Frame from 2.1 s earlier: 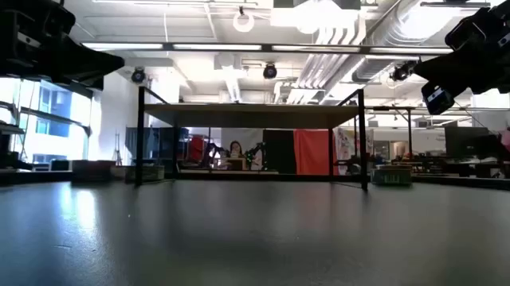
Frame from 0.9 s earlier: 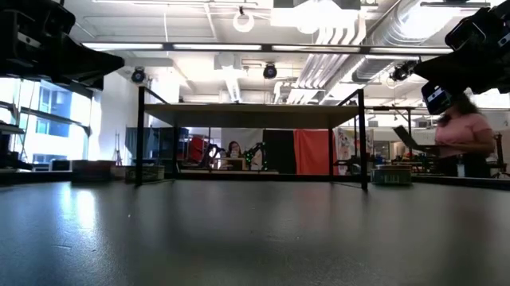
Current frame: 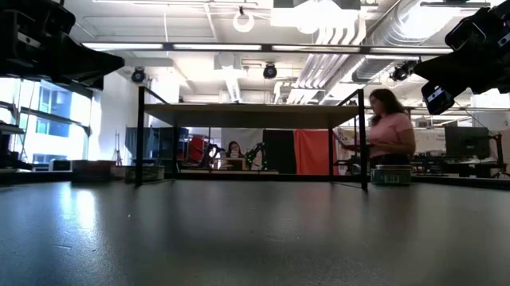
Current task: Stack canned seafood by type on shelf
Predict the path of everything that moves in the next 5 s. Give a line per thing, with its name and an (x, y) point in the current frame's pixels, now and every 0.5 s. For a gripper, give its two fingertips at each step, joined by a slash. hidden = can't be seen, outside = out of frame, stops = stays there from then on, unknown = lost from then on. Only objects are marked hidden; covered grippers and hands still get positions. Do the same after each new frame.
blue salmon can: hidden hidden hidden hidden hidden hidden (469, 180) (373, 180) (274, 178) (254, 178) (254, 178)
left gripper: (124, 61)/(123, 64) (124, 61)/(123, 64) (124, 61)/(123, 64) (124, 61)/(123, 64) (124, 61)/(123, 64) (124, 61)/(123, 64) (124, 61)/(123, 64) (124, 57)/(122, 60) (123, 38)/(121, 40) (128, 92)/(129, 92) (140, 151)/(142, 149)
right gripper: (413, 68)/(414, 71) (409, 58)/(411, 61) (407, 52)/(409, 55) outside outside outside (450, 164)/(455, 165) (345, 146)/(349, 147) (255, 71)/(259, 73) (289, 105)/(294, 108) (338, 157)/(343, 159)

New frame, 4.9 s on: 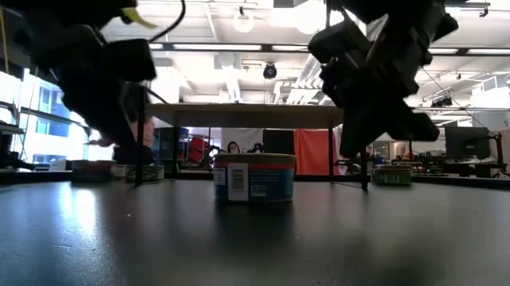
blue salmon can: (254, 178) (254, 178) (253, 177) (245, 175) (237, 154) (255, 138) (324, 177) (327, 180) (329, 180) (326, 170) (324, 159)
left gripper: (134, 149)/(136, 148) (164, 158)/(167, 156) (190, 171)/(193, 168) (200, 199)/(204, 195) (202, 198)/(206, 195) (216, 195)/(220, 191) (234, 181)/(238, 178) (245, 172)/(249, 169) (272, 196)/(277, 192) (280, 202)/(284, 198) (278, 202)/(283, 198)
right gripper: (342, 155)/(347, 157) (323, 166)/(327, 168) (304, 172)/(308, 174) (286, 160)/(289, 162) (264, 126)/(268, 129) (240, 86)/(244, 89) (271, 101)/(275, 104) (375, 149)/(380, 151) (375, 171)/(382, 173) (360, 149)/(366, 151) (335, 116)/(341, 119)

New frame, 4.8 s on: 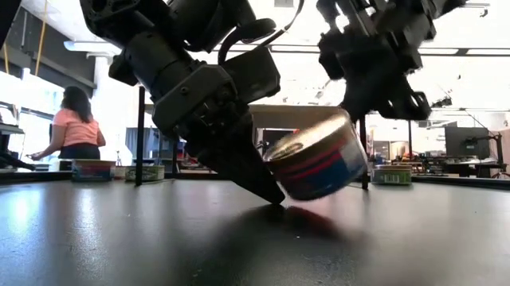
blue salmon can: (316, 155) (336, 165) (357, 175) (367, 181) (359, 180) (357, 180) (348, 170) (338, 156) (354, 158) (362, 156) (362, 156)
left gripper: (278, 203)/(283, 199) (278, 199)/(283, 195) (278, 195)/(283, 191) (284, 191)/(289, 187) (298, 187)/(303, 183) (302, 191)/(307, 187) (306, 190)/(311, 186) (311, 189)/(315, 185) (263, 184)/(267, 181) (209, 168)/(213, 165) (183, 159)/(186, 156)
right gripper: (341, 119)/(347, 122) (327, 112)/(332, 115) (313, 105)/(317, 107) (332, 123)/(337, 126) (402, 180)/(409, 181) (394, 172)/(400, 174) (363, 145)/(368, 147) (326, 112)/(331, 115) outside (394, 79)/(405, 78) (336, 72)/(377, 90)

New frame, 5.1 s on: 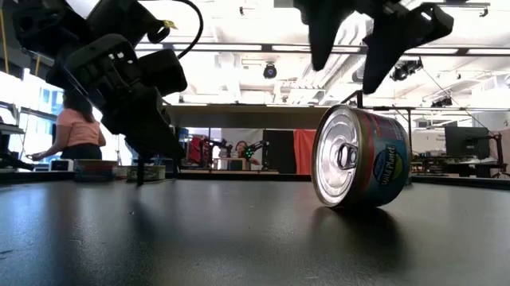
blue salmon can: (361, 156) (334, 156) (331, 156) (331, 156) (340, 154) (345, 134) (326, 93) (307, 87) (305, 97) (307, 99) (307, 102)
left gripper: (181, 159)/(184, 156) (181, 159)/(184, 156) (181, 159)/(184, 156) (182, 159)/(185, 156) (192, 143)/(195, 140) (207, 118)/(210, 114) outside outside outside outside outside
right gripper: (317, 70)/(367, 94) (316, 107)/(371, 125) (304, 87)/(357, 110) (301, 109)/(356, 124) (315, 133)/(361, 137) (329, 136)/(357, 134) (307, 98)/(329, 104) (296, 85)/(312, 96) (297, 89)/(314, 104) (305, 88)/(322, 102) (327, 82)/(344, 92)

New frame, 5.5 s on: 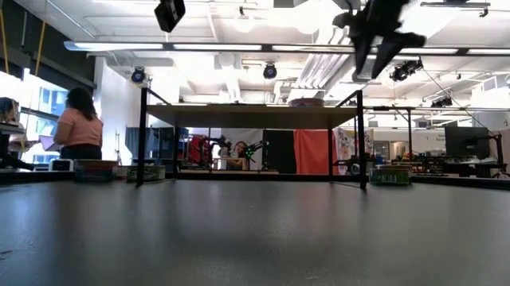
blue salmon can: hidden hidden hidden hidden (392, 182) (265, 178) (276, 178) (280, 179) (271, 170) (265, 159) (260, 132)
left gripper: outside outside outside outside outside (161, 114)/(165, 111) (182, 159)/(185, 156) (233, 185)/(238, 181) (233, 194)/(238, 190) (233, 199)/(238, 195) (233, 199)/(238, 195)
right gripper: (357, 75)/(373, 79) outside outside outside (408, 166)/(415, 167) (283, 156)/(288, 157) (329, 175)/(335, 176) (320, 182)/(326, 184) (308, 163)/(313, 165) (296, 141)/(301, 143) (271, 96)/(276, 100)

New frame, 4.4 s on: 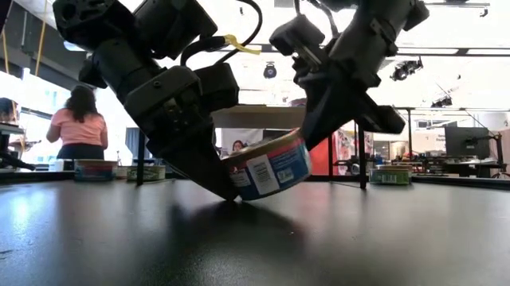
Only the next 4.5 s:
blue salmon can: (266, 164) (261, 137) (265, 132) (316, 158) (358, 180) (358, 180) (354, 176) (337, 160) (324, 137) (319, 126)
left gripper: (233, 199)/(237, 195) (233, 199)/(238, 195) (241, 197)/(245, 193) (256, 179)/(261, 175) (272, 166)/(276, 162) (289, 176)/(293, 172) (301, 190)/(306, 186) (297, 197)/(301, 193) stops
right gripper: (301, 149)/(306, 152) (276, 105)/(281, 108) (265, 91)/(269, 95) (348, 107)/(353, 110) (421, 127)/(425, 129) (433, 162)/(441, 163) (393, 178)/(399, 180) (369, 140)/(376, 144) (337, 102)/(344, 105) (316, 83)/(322, 87)

